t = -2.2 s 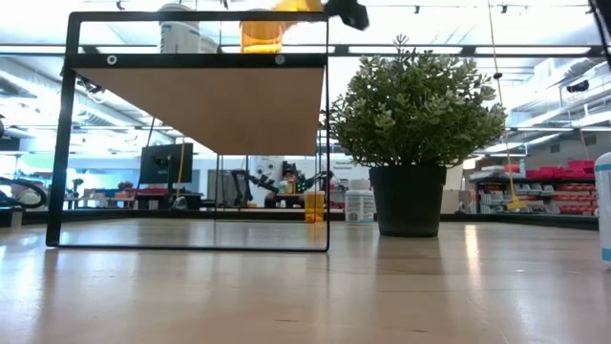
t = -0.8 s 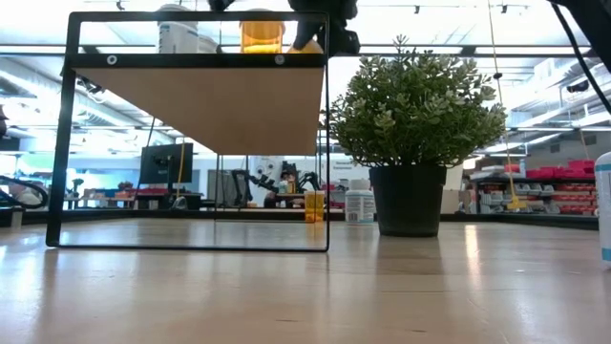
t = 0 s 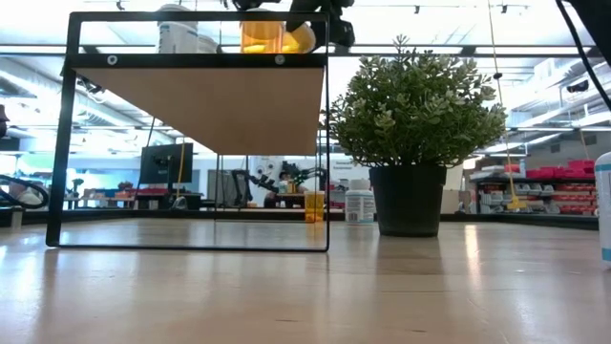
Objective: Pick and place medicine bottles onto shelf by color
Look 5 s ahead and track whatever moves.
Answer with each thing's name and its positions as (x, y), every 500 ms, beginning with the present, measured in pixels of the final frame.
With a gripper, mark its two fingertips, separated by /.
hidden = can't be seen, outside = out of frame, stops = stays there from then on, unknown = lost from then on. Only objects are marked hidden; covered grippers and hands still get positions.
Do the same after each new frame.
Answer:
orange pill bottle: (291, 39) (293, 20) (295, 0) (300, 0) (303, 0) (301, 3) (279, 13) hidden hidden hidden hidden
robot's left gripper: (283, 3)/outside outside outside outside (288, 1)/outside (248, 5)/(248, 2) outside outside outside (224, 10)/(224, 1) (207, 23)/outside
robot's right gripper: (293, 29)/(303, 53) (299, 2)/(307, 29) outside/(313, 4) outside outside outside (271, 17)/(279, 39) (272, 63)/(281, 80) (271, 69)/(280, 85) (267, 56)/(279, 77) (284, 11)/(297, 30)

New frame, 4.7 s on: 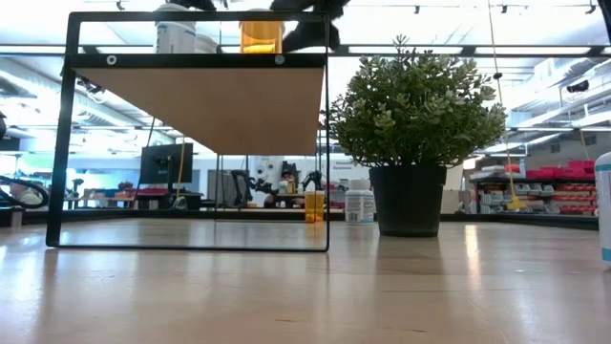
white bottle with blue label: (360, 202) (360, 202) (360, 202) (360, 202) (360, 202) (361, 202) (363, 202) (354, 166) (339, 108) hidden hidden
robot's left gripper: (215, 15)/outside (209, 24)/outside (211, 23)/(214, 1) (215, 21)/outside (221, 16)/outside (223, 15)/outside (223, 14)/outside (218, 17)/outside stops
robot's right gripper: (267, 26)/(279, 51) (297, 41)/(310, 52) (343, 113)/(353, 121) (353, 164)/(362, 165) (352, 181)/(364, 181) (351, 183)/(363, 183) (359, 189)/(368, 190) (350, 169)/(359, 171) (336, 100)/(347, 106) (301, 57)/(312, 68) (289, 94)/(300, 102)

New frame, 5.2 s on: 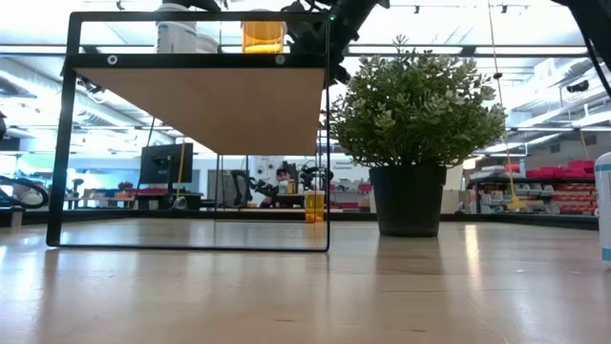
robot's left gripper: (221, 14)/outside (223, 13)/outside (256, 50)/(268, 36) (272, 98)/(294, 81) (268, 114)/(292, 102) (259, 117)/(275, 111) (243, 122)/(253, 120) (225, 125)/(233, 124) (225, 125)/(235, 123) (218, 106)/(231, 101) (214, 27)/outside
robot's right gripper: (286, 93)/(298, 101) (276, 81)/(291, 94) (323, 38)/(338, 51) (353, 15)/(368, 26) (357, 20)/(371, 31) (357, 20)/(371, 31) (359, 22)/(373, 32) (364, 27)/(378, 36) stops

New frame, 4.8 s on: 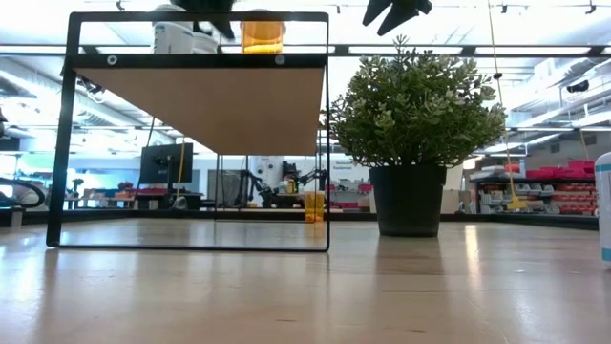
robot's left gripper: (222, 62)/(233, 39) (191, 28)/outside (202, 57)/(216, 17) (201, 70)/(216, 39) (206, 72)/(215, 52) (222, 84)/(230, 76) (222, 93)/(231, 86) (230, 92)/(240, 82) (226, 77)/(238, 64) (231, 36)/(240, 17) (239, 23)/(246, 1)
robot's right gripper: (364, 26)/(378, 36) (362, 23)/(375, 35) (366, 25)/(378, 37) (372, 29)/(383, 40) (371, 29)/(383, 41) (371, 29)/(383, 41) (371, 29)/(384, 41) (371, 29)/(384, 41) (400, 27)/(413, 46) outside/(480, 9) outside

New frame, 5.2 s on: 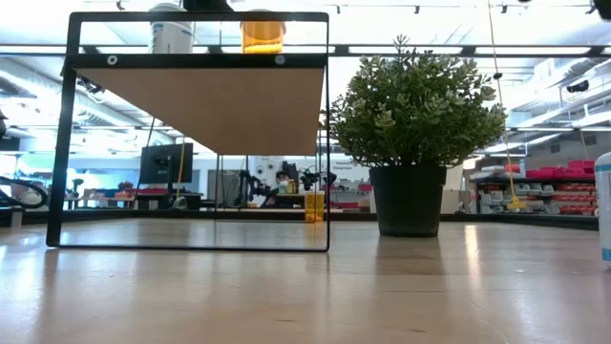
white bottle with blue label: (609, 206) (609, 206) (609, 204) (608, 206) hidden hidden hidden hidden (235, 62) (230, 63) (216, 67)
robot's left gripper: (240, 22)/outside (248, 8)/outside (248, 4)/outside (246, 7)/outside (243, 9)/outside (244, 8)/outside (228, 14)/outside (215, 11)/outside (202, 22)/(211, 3) (195, 22)/(205, 1) (195, 22)/(206, 1)
robot's right gripper: outside outside outside outside outside outside outside (222, 11)/(232, 26) (229, 44)/(236, 57) (230, 54)/(236, 67) (218, 42)/(229, 61)

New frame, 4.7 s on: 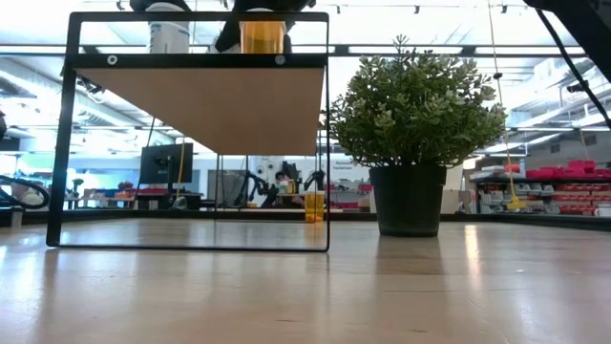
white bottle with blue label: (225, 63) (210, 69) (208, 70) (208, 70) (207, 70) (207, 70) (206, 69) stops
orange pill bottle: (314, 206) (314, 206) (314, 206) (314, 206) (314, 206) (314, 206) (314, 206) (314, 206) (314, 206) (314, 206) (321, 193)
robot's left gripper: (195, 22)/(206, 1) (195, 22)/(206, 1) (196, 20)/(204, 1) (196, 20)/(204, 1) (195, 20)/(204, 1) (192, 21)/(202, 2) (191, 22)/(202, 2) (186, 23)/(197, 4) stops
robot's right gripper: (222, 47)/(232, 63) (220, 42)/(231, 61) (280, 27)/(292, 39) (327, 91)/(335, 98) (331, 144)/(333, 149) (322, 171)/(323, 171) (313, 178)/(317, 176) (313, 188)/(318, 185) (309, 196)/(315, 193) (310, 196)/(315, 194) (313, 191)/(318, 189)

